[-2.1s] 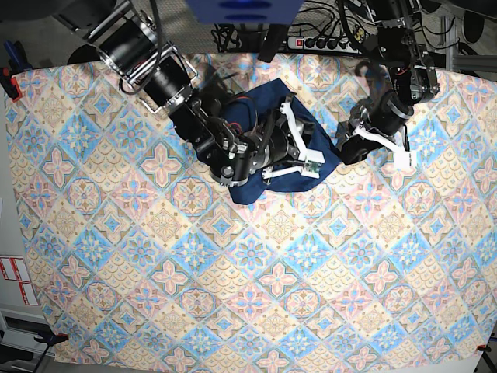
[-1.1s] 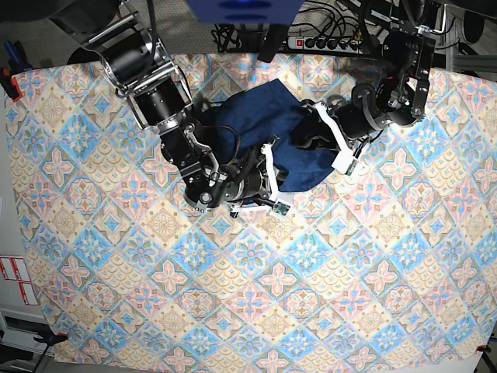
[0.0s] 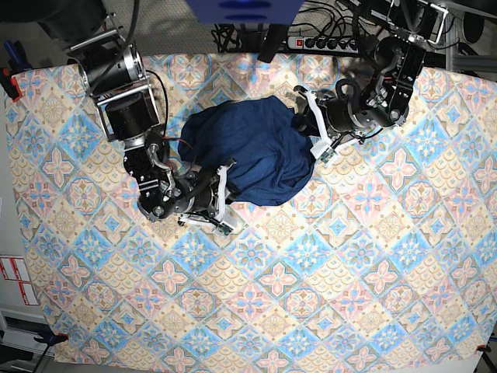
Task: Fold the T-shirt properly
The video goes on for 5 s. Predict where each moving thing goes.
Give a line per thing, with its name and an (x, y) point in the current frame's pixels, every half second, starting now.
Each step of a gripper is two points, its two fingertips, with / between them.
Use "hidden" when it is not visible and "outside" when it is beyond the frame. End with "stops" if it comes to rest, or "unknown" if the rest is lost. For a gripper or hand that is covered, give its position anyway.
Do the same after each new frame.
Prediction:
navy blue T-shirt: (248, 152) (248, 152) (248, 152) (248, 152) (245, 154) (236, 150) (234, 148) (234, 150) (235, 155) (238, 157) (241, 157)
robot's left gripper: (300, 126)/(295, 121) (307, 146)/(301, 141) (266, 120)/(261, 114) (289, 122)/(284, 116) (304, 151)/(299, 146) (295, 184)/(289, 178) (300, 162)/(294, 157) (291, 154)/(285, 150) (289, 190)/(283, 186) (322, 192)/(315, 190) (366, 156)/(359, 156)
robot's right gripper: (228, 185)/(226, 188) (211, 207)/(208, 209) (220, 201)/(217, 204) (216, 186)/(213, 188) (195, 164)/(193, 167) (175, 139)/(172, 143) (150, 165)/(147, 168) (168, 148)/(165, 150) (168, 148)/(165, 151) (193, 154)/(191, 158) (268, 140)/(266, 145)

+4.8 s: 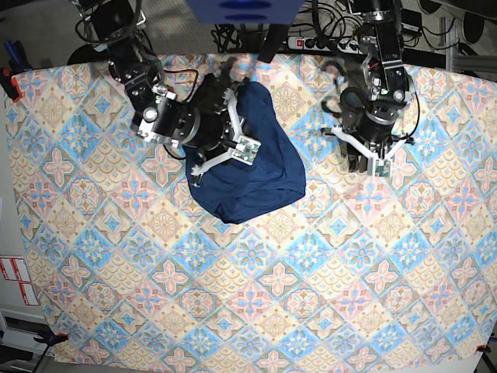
navy blue T-shirt: (241, 157) (241, 157) (241, 157) (186, 173) (154, 183) (154, 183) (154, 181) (171, 182) (175, 182) (176, 186) (171, 200)
robot's left gripper: (356, 168)/(348, 167) (364, 148)/(357, 148) (369, 157)/(361, 157) (369, 165)/(361, 166) (366, 171)/(358, 171) (365, 170)/(358, 171) (365, 170)/(358, 171) (359, 166)/(352, 166) stops
robot's right gripper: (247, 140)/(244, 144) (295, 139)/(292, 143) (288, 133)/(286, 136) (216, 169)/(213, 171) (185, 186)/(182, 188) (159, 181)/(156, 183) (158, 152)/(155, 155) (197, 155)/(194, 157) (160, 145)/(156, 148) (162, 121)/(159, 123) (149, 149)/(146, 151)

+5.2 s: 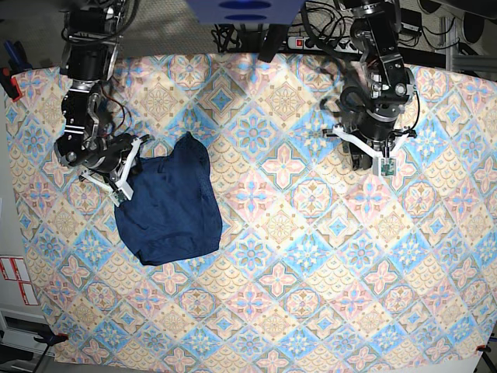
robot's left gripper: (358, 164)/(351, 164) (358, 164)/(351, 164) (358, 163)/(350, 163) (359, 163)/(351, 163) (359, 159)/(351, 159) (358, 155)/(350, 155) (356, 125)/(349, 125) (358, 79)/(350, 80) (356, 31)/(349, 31) (343, 9)/(338, 8) outside
robot's right gripper: (132, 155)/(129, 157) (116, 145)/(113, 147) (133, 142)/(129, 145) (174, 136)/(171, 139) (188, 153)/(185, 155) (186, 172)/(182, 175) (137, 133)/(134, 136) (100, 85)/(96, 86) (79, 25)/(76, 26) outside outside

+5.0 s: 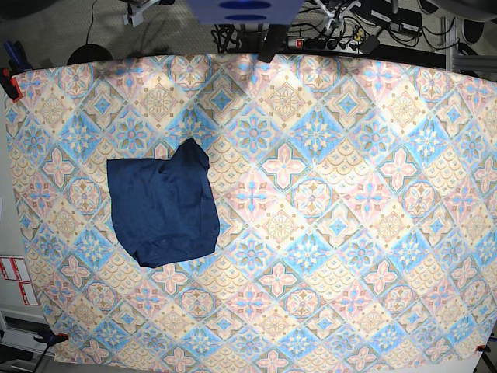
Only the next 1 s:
robot's right gripper: outside outside (231, 4)/(229, 3)

